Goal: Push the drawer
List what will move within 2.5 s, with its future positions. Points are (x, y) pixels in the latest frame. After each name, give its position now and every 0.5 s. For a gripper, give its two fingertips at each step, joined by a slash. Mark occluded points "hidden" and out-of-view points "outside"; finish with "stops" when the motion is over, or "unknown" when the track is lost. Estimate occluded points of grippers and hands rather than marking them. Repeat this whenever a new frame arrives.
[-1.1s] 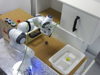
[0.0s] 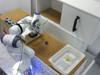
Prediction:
wooden drawer with black handle: (30, 33) (30, 33) (29, 32) (28, 32) (26, 30) (23, 29)
gripper: (39, 34)/(35, 31) (39, 36)/(35, 33) (38, 35)/(36, 33) (36, 33)/(35, 33) (34, 32)/(33, 31) (31, 30)/(30, 29)

